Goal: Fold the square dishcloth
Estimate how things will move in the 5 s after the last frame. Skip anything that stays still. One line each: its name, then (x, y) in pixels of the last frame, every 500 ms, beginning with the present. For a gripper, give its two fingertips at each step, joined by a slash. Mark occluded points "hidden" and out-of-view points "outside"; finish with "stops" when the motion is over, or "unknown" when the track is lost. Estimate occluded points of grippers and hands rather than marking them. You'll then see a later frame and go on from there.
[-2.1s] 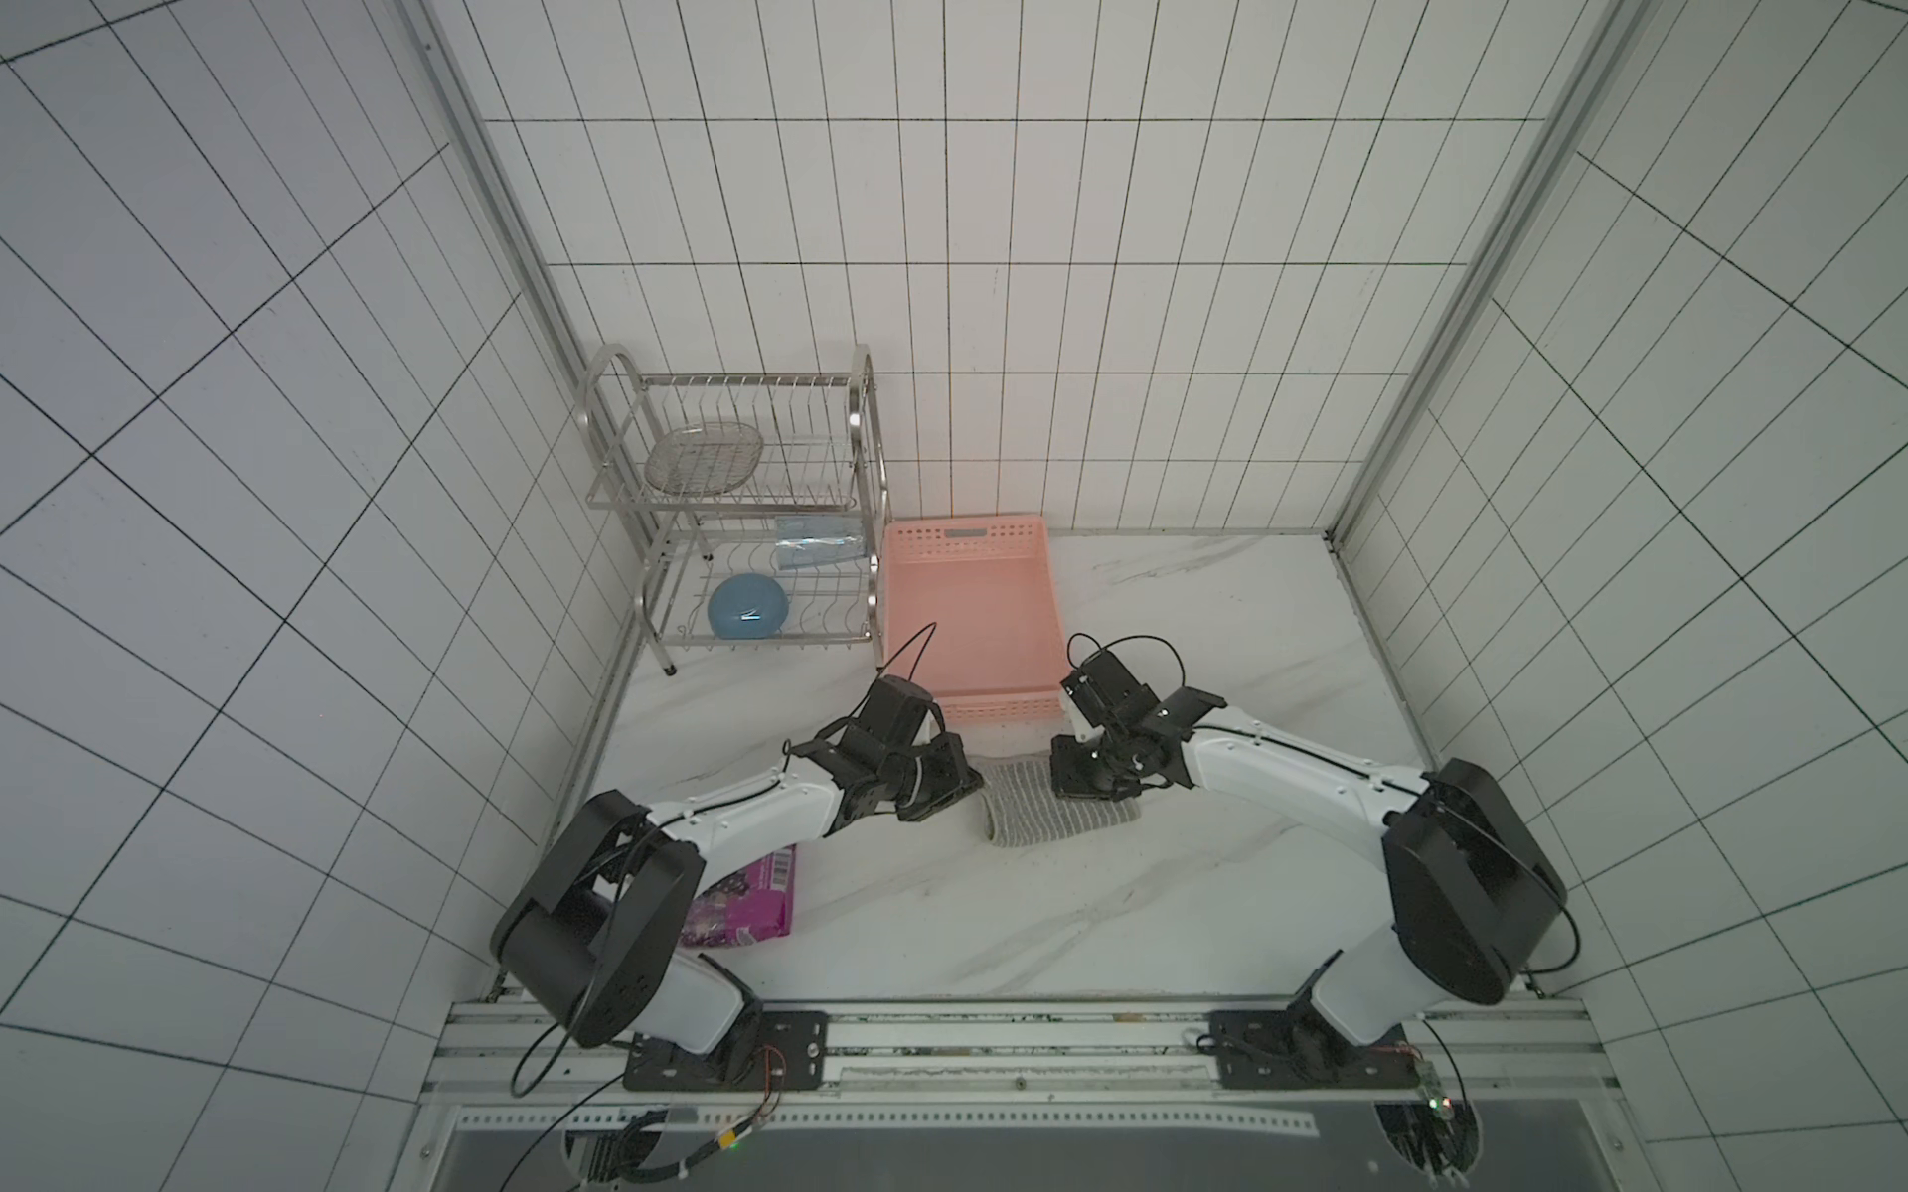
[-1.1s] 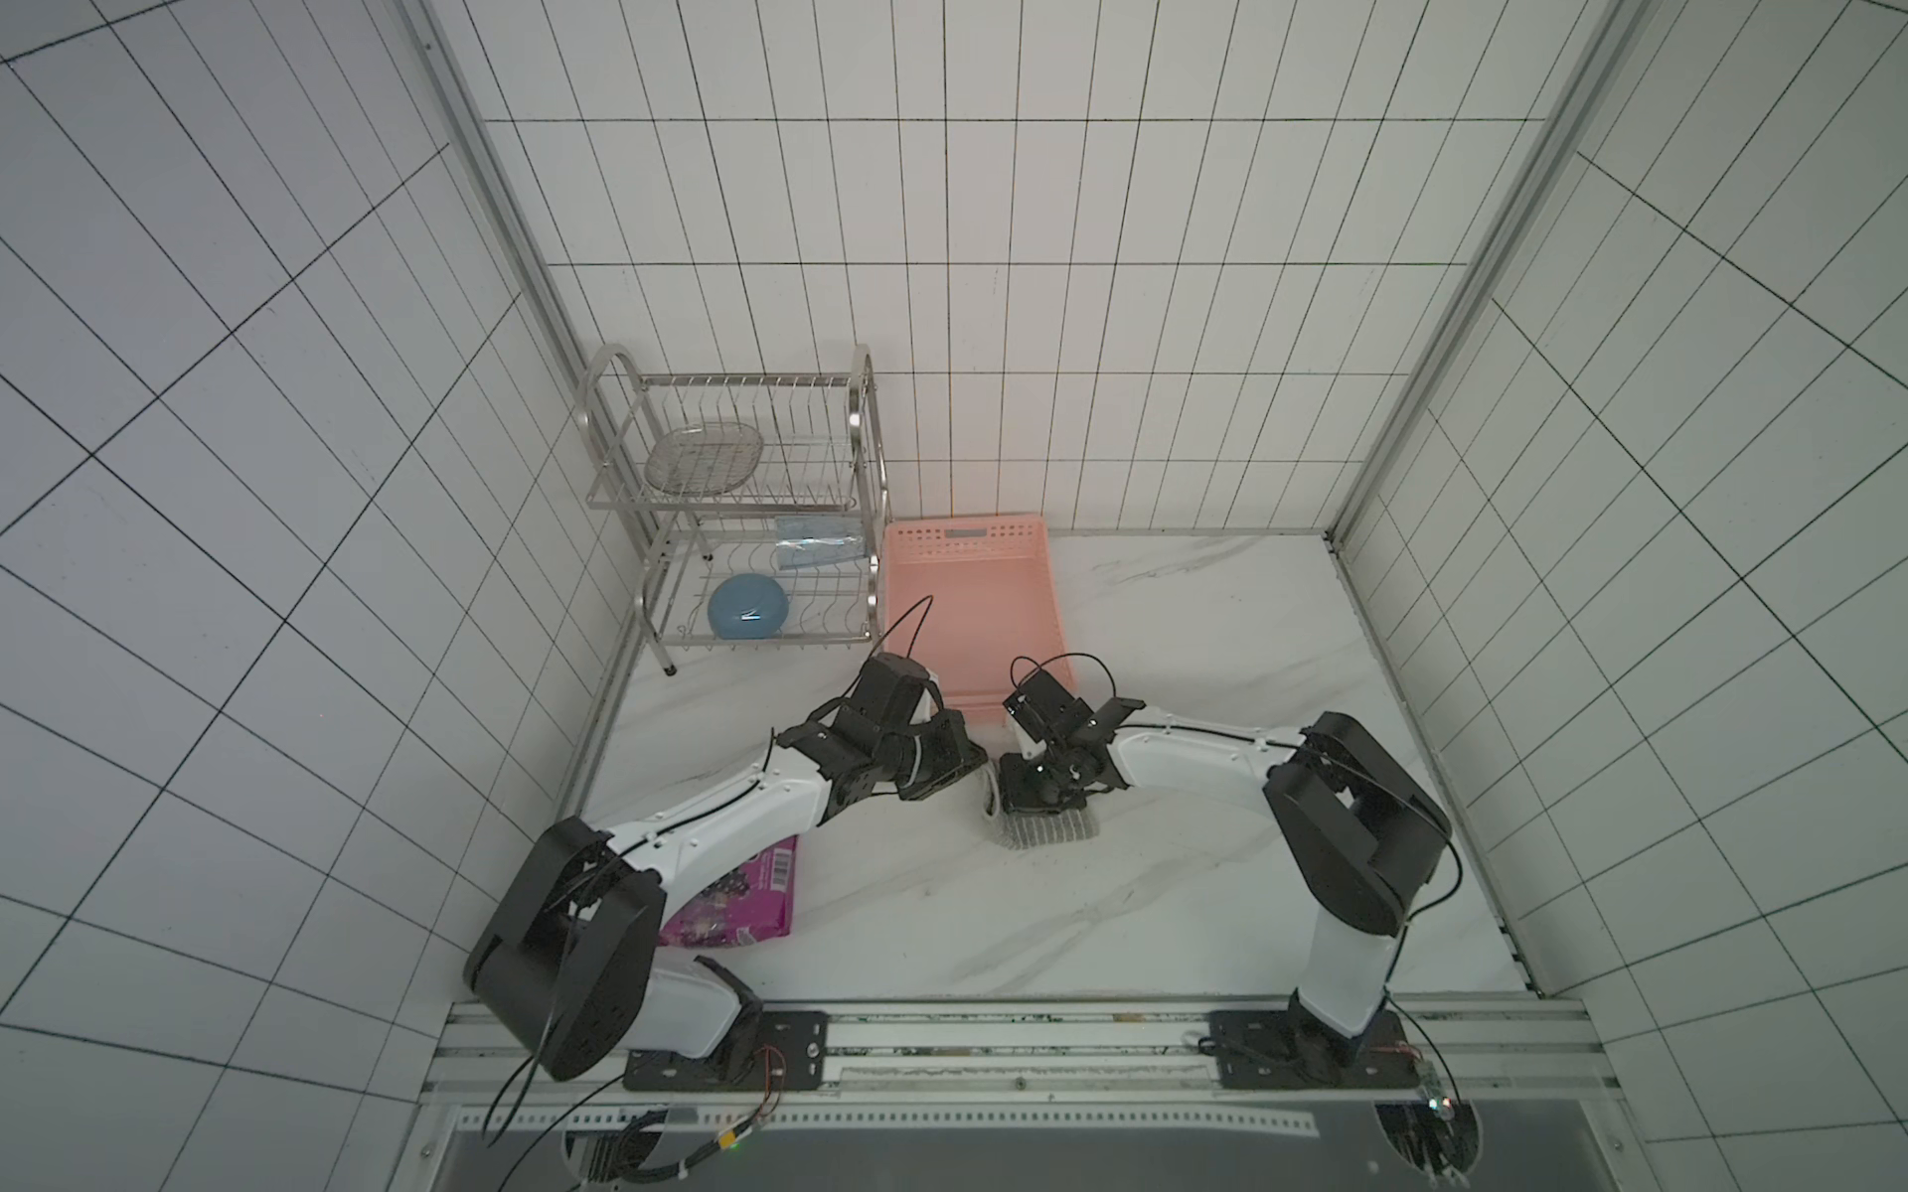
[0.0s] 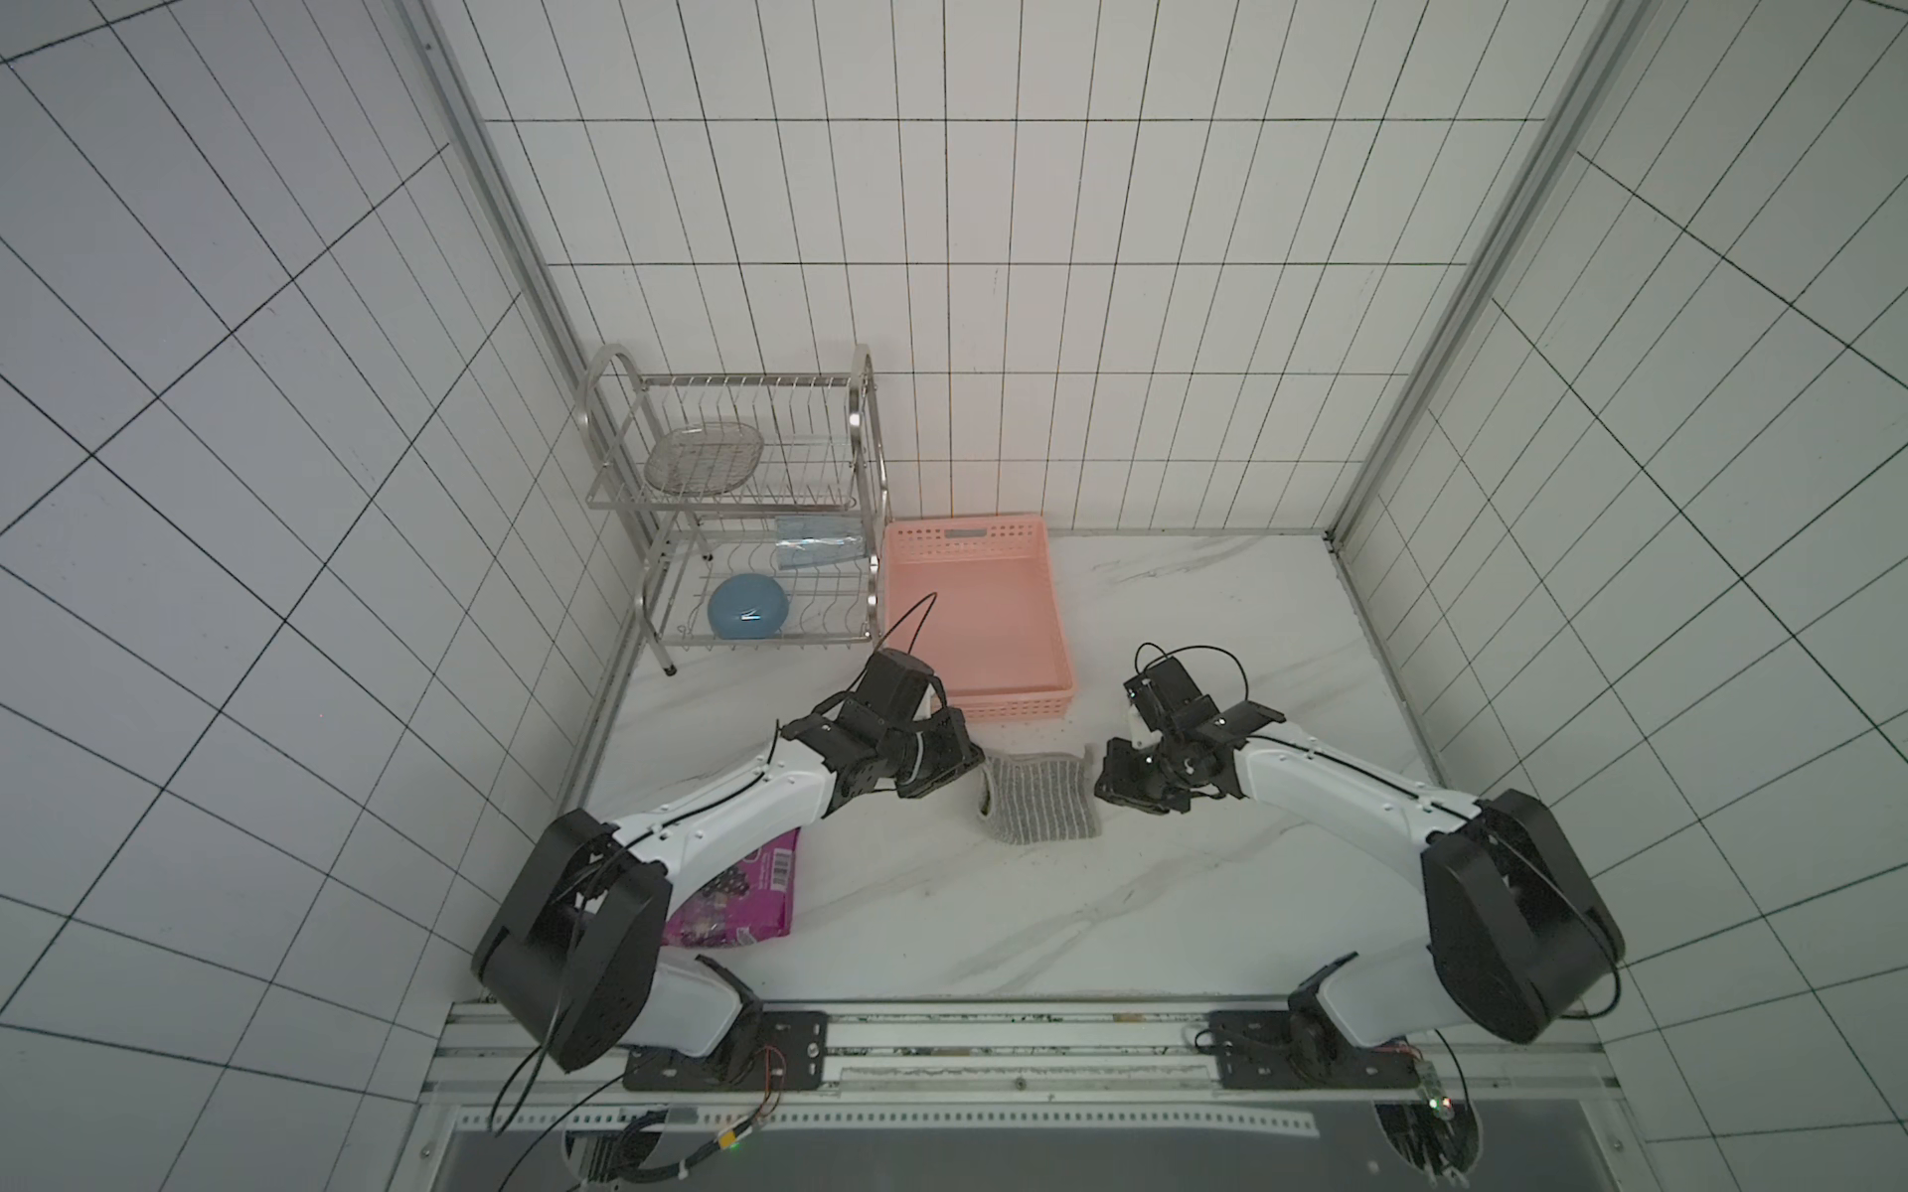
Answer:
robot's left gripper: (980, 758)/(981, 757) (982, 759)/(983, 758) (1018, 755)/(1019, 754) (1039, 763)/(1041, 762) (1063, 755)/(1065, 754) (1079, 752)/(1081, 751) (1099, 755)/(1100, 754) (1089, 759)/(1115, 750) (1074, 727)/(1101, 717) (1053, 749)/(1074, 740) (1043, 761)/(1064, 751)
robot's right gripper: (1096, 791)/(1114, 796) (1085, 800)/(1093, 803) (1080, 801)/(1084, 802) (1079, 800)/(1084, 801) (1085, 799)/(1093, 802) (1100, 792)/(1105, 795) (1101, 791)/(1106, 793) (1114, 789)/(1124, 793) (1129, 767)/(1139, 771) (1089, 778)/(1096, 780) (1091, 804)/(1098, 806)

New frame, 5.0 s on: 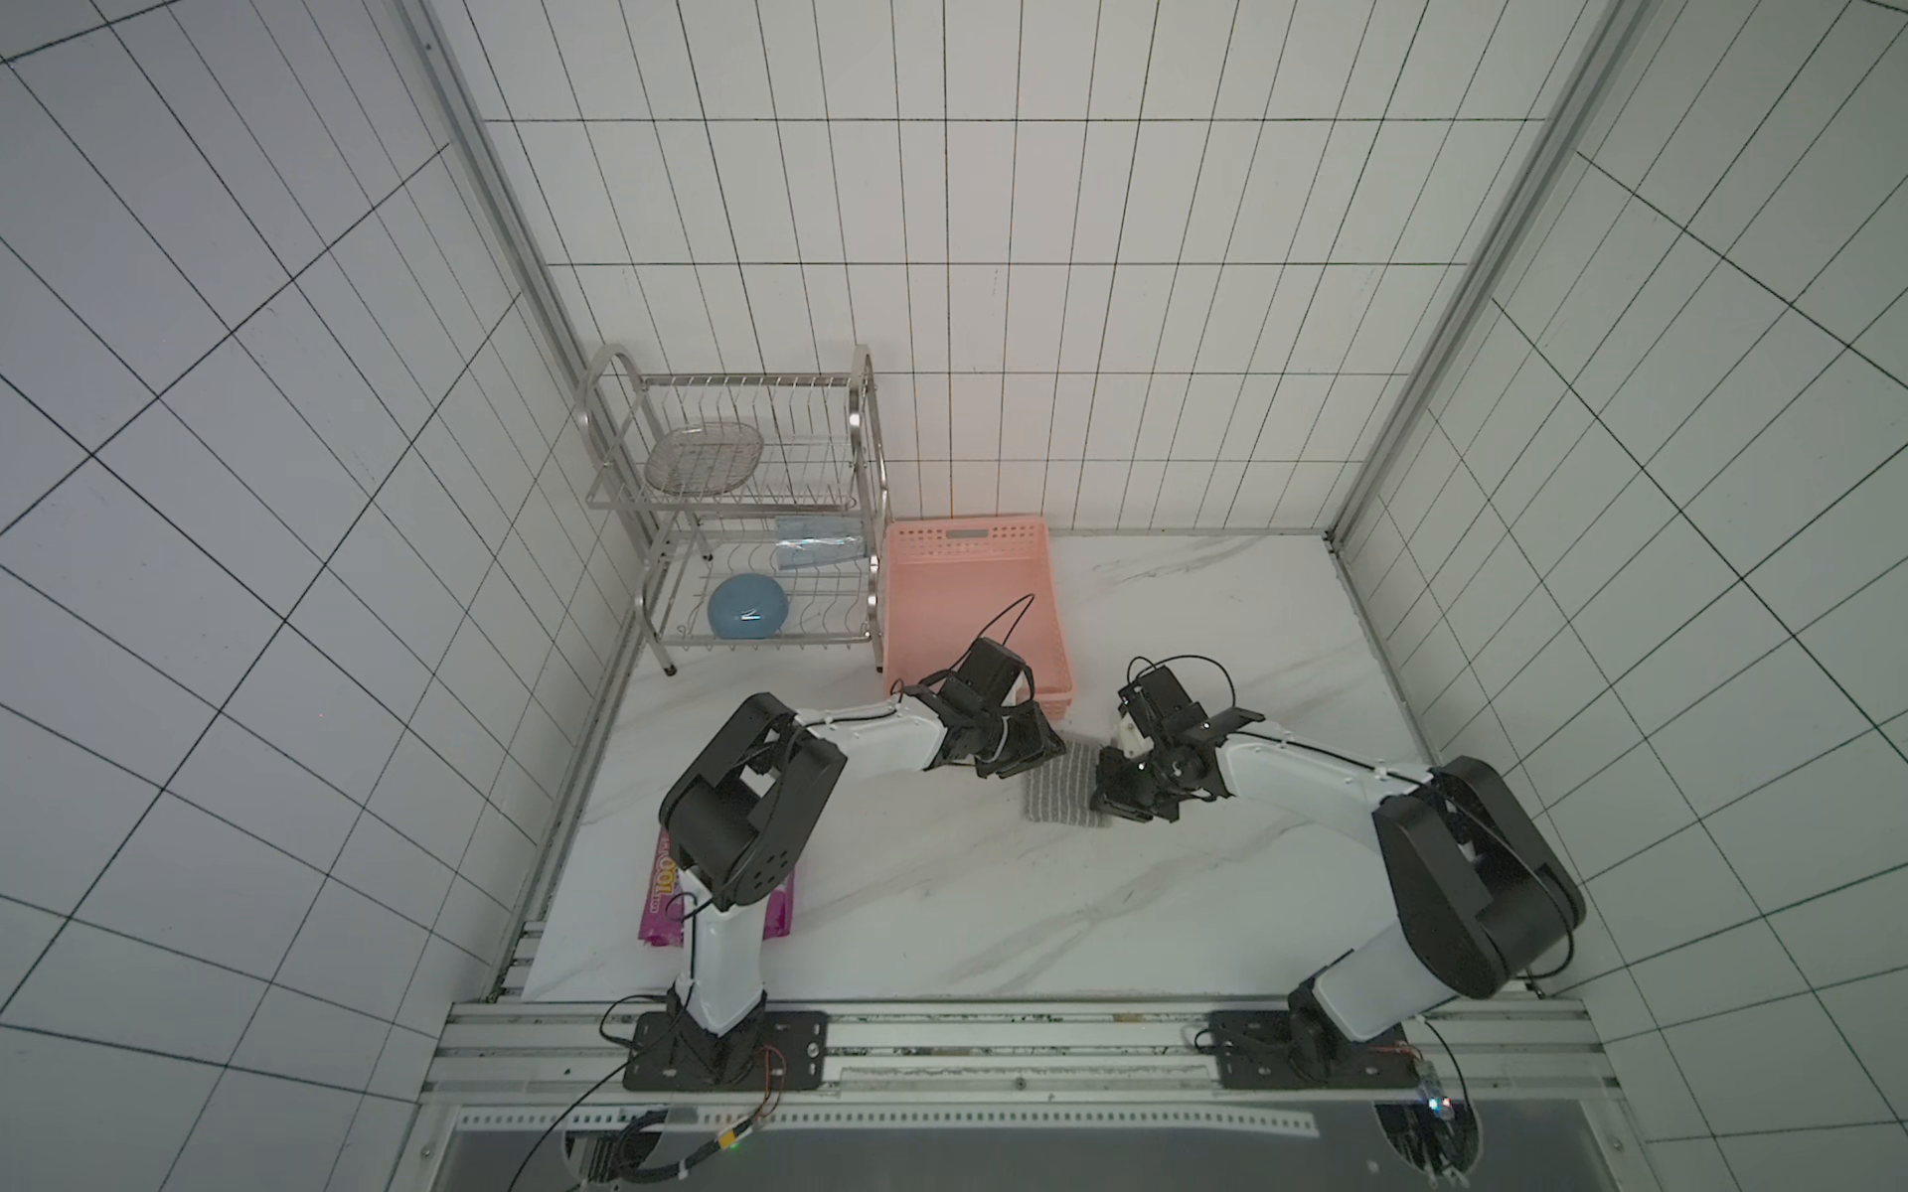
robot's left gripper: (1044, 760)/(1065, 750) (1035, 774)/(1056, 765) (1034, 766)/(1068, 752) (1000, 717)/(1031, 706) (1001, 712)/(1038, 699) (941, 702)/(1001, 675) (801, 672)/(872, 638) (668, 692)/(744, 649) (670, 701)/(745, 673) (684, 699)/(757, 677) (720, 677)/(790, 663)
robot's right gripper: (1091, 804)/(1098, 806) (1089, 805)/(1096, 807) (1091, 812)/(1099, 814) (1080, 774)/(1086, 776) (1057, 747)/(1066, 748) (1045, 738)/(1059, 739) (1093, 673)/(1149, 679) (1241, 675)/(1329, 688) (1288, 708)/(1368, 733) (1272, 696)/(1344, 718) (1261, 677)/(1331, 693)

